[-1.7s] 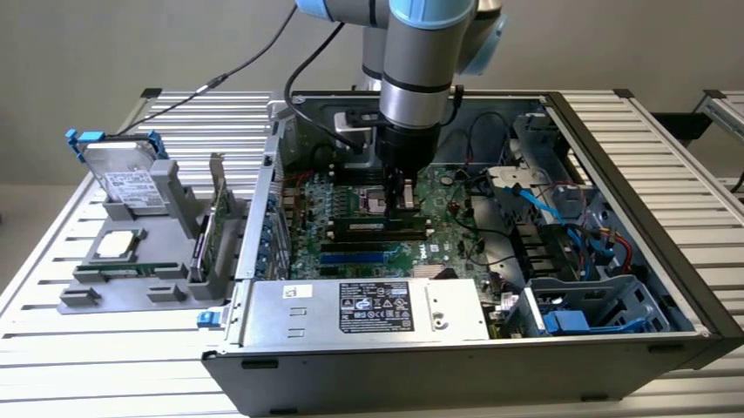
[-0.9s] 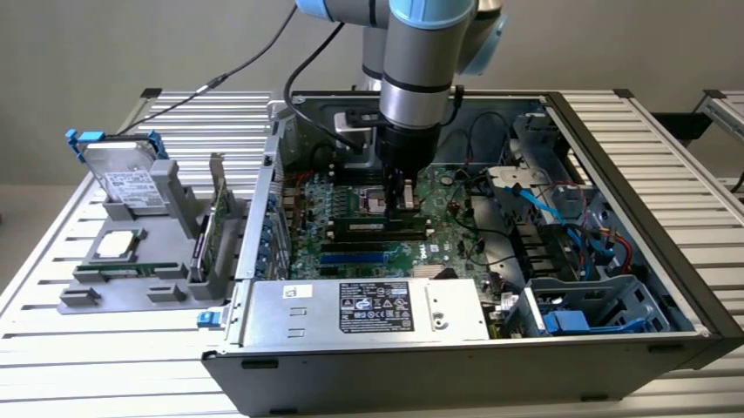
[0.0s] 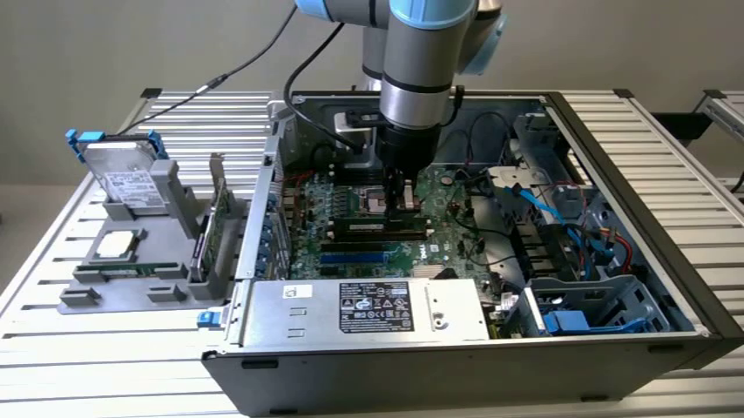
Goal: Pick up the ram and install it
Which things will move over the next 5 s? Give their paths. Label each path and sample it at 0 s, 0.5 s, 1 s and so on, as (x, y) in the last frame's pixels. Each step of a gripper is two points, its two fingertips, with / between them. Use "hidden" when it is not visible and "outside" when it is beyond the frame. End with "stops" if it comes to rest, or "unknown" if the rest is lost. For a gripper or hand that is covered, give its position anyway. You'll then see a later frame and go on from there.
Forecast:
gripper: (391, 225)/(391, 227) (391, 226)/(392, 227) (391, 226)/(392, 228) (391, 227)/(392, 228) (391, 227)/(392, 229) (391, 227)/(392, 229) (391, 228)/(392, 230) (391, 227)/(392, 230) (389, 221)/(393, 236) (389, 214)/(394, 234) (388, 205)/(393, 225)

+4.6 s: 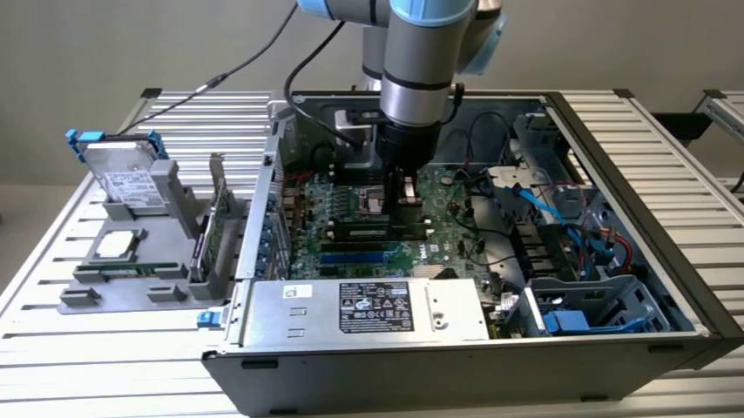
gripper: (389, 213)/(394, 233) (388, 204)/(392, 224) (388, 204)/(392, 223) (389, 210)/(390, 217) (389, 213)/(389, 213) (389, 213)/(389, 213) (389, 213)/(389, 213) (389, 213)/(389, 213) (393, 216)/(393, 216) (406, 219)/(406, 219) (408, 219)/(408, 219)

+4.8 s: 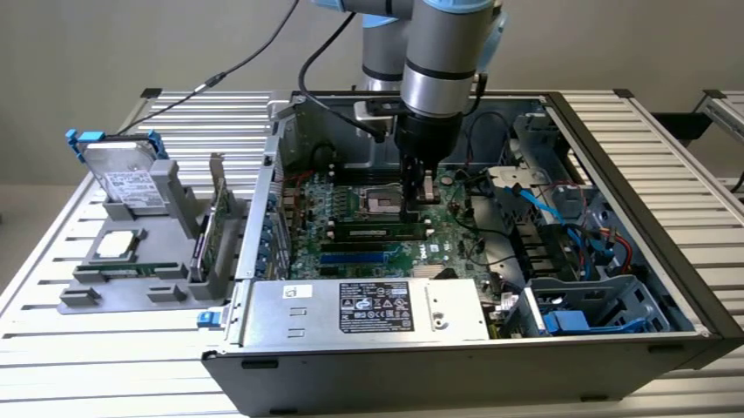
gripper: (408, 219)/(408, 219) (407, 219)/(408, 219) (407, 220)/(407, 220) (407, 222)/(407, 222) (407, 223)/(407, 223) (407, 224)/(407, 224) (407, 221)/(407, 222) (402, 220)/(402, 221) (394, 221)/(394, 221) (385, 221)/(385, 221) (376, 221)/(376, 221)

